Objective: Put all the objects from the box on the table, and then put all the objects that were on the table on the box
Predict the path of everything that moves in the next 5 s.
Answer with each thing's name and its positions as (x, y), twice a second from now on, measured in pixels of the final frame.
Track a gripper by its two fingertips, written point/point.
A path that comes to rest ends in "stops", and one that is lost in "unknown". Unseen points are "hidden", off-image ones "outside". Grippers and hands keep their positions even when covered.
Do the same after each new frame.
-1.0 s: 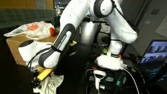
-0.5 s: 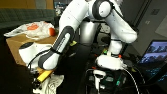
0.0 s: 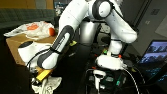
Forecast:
white cloth: (46, 85) (43, 82) (38, 70) (36, 51) (37, 32) (38, 26) (38, 28) (37, 30) (38, 32) (38, 33) (38, 34)
gripper: (47, 81)/(43, 86) (44, 80)/(43, 82) (40, 67)/(38, 69) (39, 47)/(38, 49) (41, 28)/(39, 29) (44, 19)/(42, 19) (42, 21)/(40, 21) (40, 25)/(38, 25) (40, 26)/(38, 26) (43, 24)/(35, 23) (49, 20)/(37, 20)

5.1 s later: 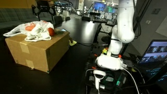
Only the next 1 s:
gripper: (52, 20)/(41, 21) (67, 25)/(58, 28) (85, 34)/(80, 39)

